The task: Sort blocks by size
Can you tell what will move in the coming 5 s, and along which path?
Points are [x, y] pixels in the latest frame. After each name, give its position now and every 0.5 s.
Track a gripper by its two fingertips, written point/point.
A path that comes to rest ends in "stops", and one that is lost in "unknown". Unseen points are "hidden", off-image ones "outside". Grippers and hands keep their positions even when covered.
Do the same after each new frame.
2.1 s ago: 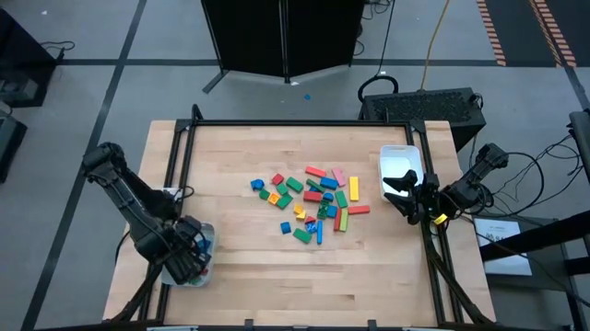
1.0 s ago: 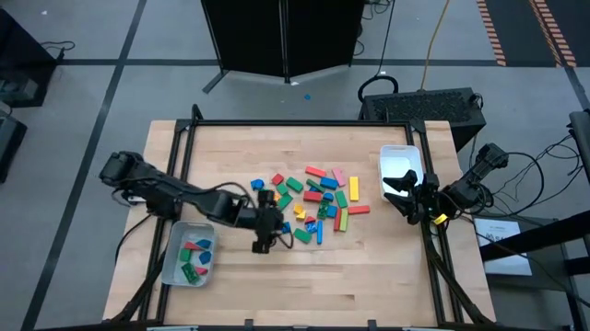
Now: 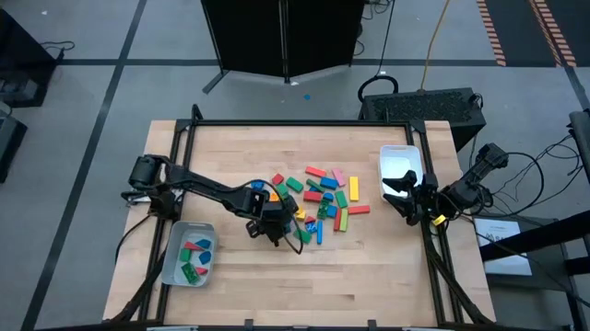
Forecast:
blue cube: hidden [286, 227] [298, 241] [357, 300] [399, 318] [399, 318] [399, 318] [399, 318] hidden hidden hidden
robot's left gripper: [289, 218]/[275, 226] [291, 221]/[277, 227] [289, 226]/[281, 229] [293, 219]/[291, 220] [310, 209]/[309, 211] [296, 214]/[296, 216] [288, 227]/[288, 229] [288, 233]/[288, 235] [286, 236]/[286, 238] [283, 240]/[283, 242] [284, 240]/[284, 243]
robot's right gripper: [384, 195]/[383, 181] [384, 195]/[383, 181] [383, 196]/[383, 181] [383, 196]/[382, 181] [383, 225]/[375, 219] [382, 267]/[383, 256] [400, 319]/[404, 302] [416, 320]/[416, 319] [408, 328]/[408, 328] [396, 303]/[396, 303] [360, 276]/[360, 276]

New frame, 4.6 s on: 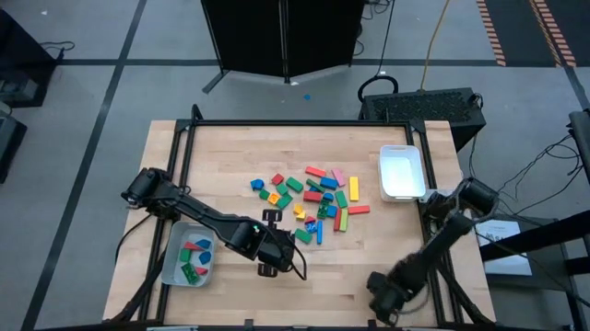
blue cube: hidden hidden [371, 295] [371, 295] hidden [301, 263] hidden hidden hidden hidden hidden
robot's left gripper: [283, 241]/[283, 243] [284, 240]/[284, 243] [283, 242]/[283, 244] [283, 242]/[283, 244] [283, 242]/[283, 244] [283, 242]/[283, 245] [293, 250]/[293, 253] [295, 253]/[296, 270] [299, 254]/[300, 271] [297, 256]/[297, 263] [239, 240]/[241, 247]
robot's right gripper: [390, 296]/[390, 296] [350, 269]/[350, 269] [376, 279]/[376, 279] [386, 304]/[386, 304] [366, 288]/[366, 288] [313, 254]/[313, 254] [348, 252]/[348, 252] [387, 231]/[387, 231] stops

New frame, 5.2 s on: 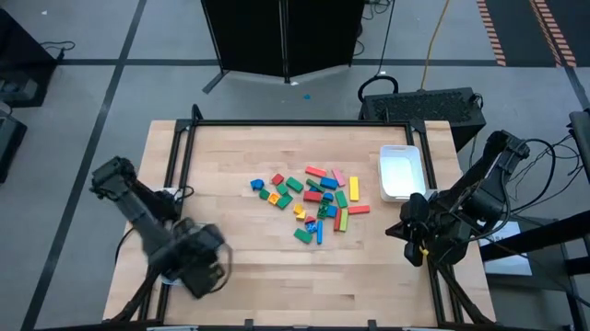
robot's left gripper: [208, 245]/[213, 252] [179, 257]/[185, 264] [206, 238]/[218, 249] [292, 220]/[296, 236] [303, 234]/[301, 249] [306, 229]/[305, 244] [309, 223]/[306, 237] [308, 226]/[305, 240] [307, 231]/[306, 240] [282, 241]/[282, 248] [207, 251]/[210, 258]
robot's right gripper: [387, 232]/[387, 232] [387, 232]/[387, 232] [387, 232]/[387, 232] [387, 232]/[387, 232] [387, 232]/[387, 232] [387, 232]/[387, 232] [389, 230]/[389, 230] [389, 229]/[389, 229] [391, 227]/[391, 227] [389, 221]/[389, 221] [386, 218]/[386, 218]

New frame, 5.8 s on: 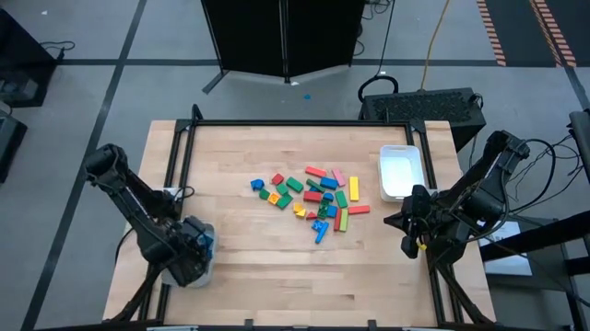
blue block: [256, 184] [256, 184] [256, 184] [256, 184] hidden hidden hidden hidden hidden [206, 262] [206, 262]
robot's left gripper: [187, 235]/[202, 247] [229, 184]/[247, 188] [239, 171]/[255, 175] [243, 177]/[258, 180] [248, 185]/[263, 189] [248, 187]/[260, 191] [257, 198]/[263, 201] [220, 224]/[226, 227] [189, 239]/[198, 244] [217, 214]/[231, 220] [254, 175]/[264, 188]

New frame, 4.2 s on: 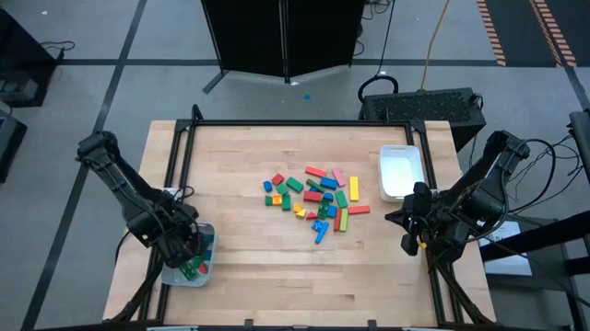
small blue block: [267, 186] [267, 186] hidden hidden hidden hidden hidden [189, 267] stops
robot's left gripper: [189, 236]/[203, 243] [227, 184]/[242, 192] [259, 176]/[268, 190] [265, 177]/[272, 191] [268, 183]/[271, 188] [247, 202]/[251, 207] [194, 247]/[198, 254] [200, 235]/[212, 247] [243, 189]/[255, 205] [262, 189]/[269, 206] [265, 191]/[270, 207]
robot's right gripper: [386, 216]/[386, 216] [387, 215]/[387, 215] [387, 214]/[387, 214] [390, 211]/[390, 211] [392, 210]/[392, 210] [392, 209]/[392, 209] [391, 210]/[391, 210] [390, 211]/[390, 211] [390, 210]/[390, 210] [391, 209]/[391, 209] [393, 207]/[393, 207]

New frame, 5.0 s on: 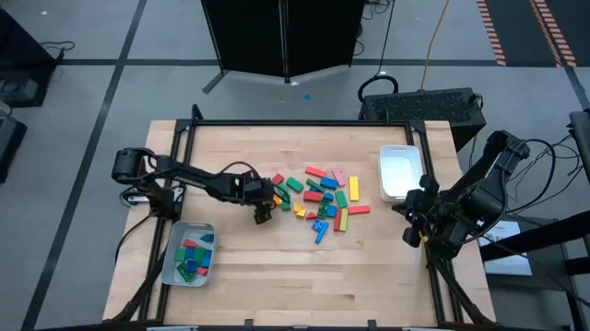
small green cube: hidden hidden hidden hidden hidden hidden hidden [228, 233] [195, 249] hidden [197, 251]
robot's left gripper: [265, 191]/[270, 207] [269, 201]/[269, 201] [271, 208]/[271, 208] [262, 205]/[264, 213] [259, 200]/[264, 212] [265, 203]/[268, 214] [266, 212]/[269, 218] [218, 233]/[222, 239] [189, 248]/[195, 255] [195, 232]/[211, 246] [262, 178]/[273, 191]

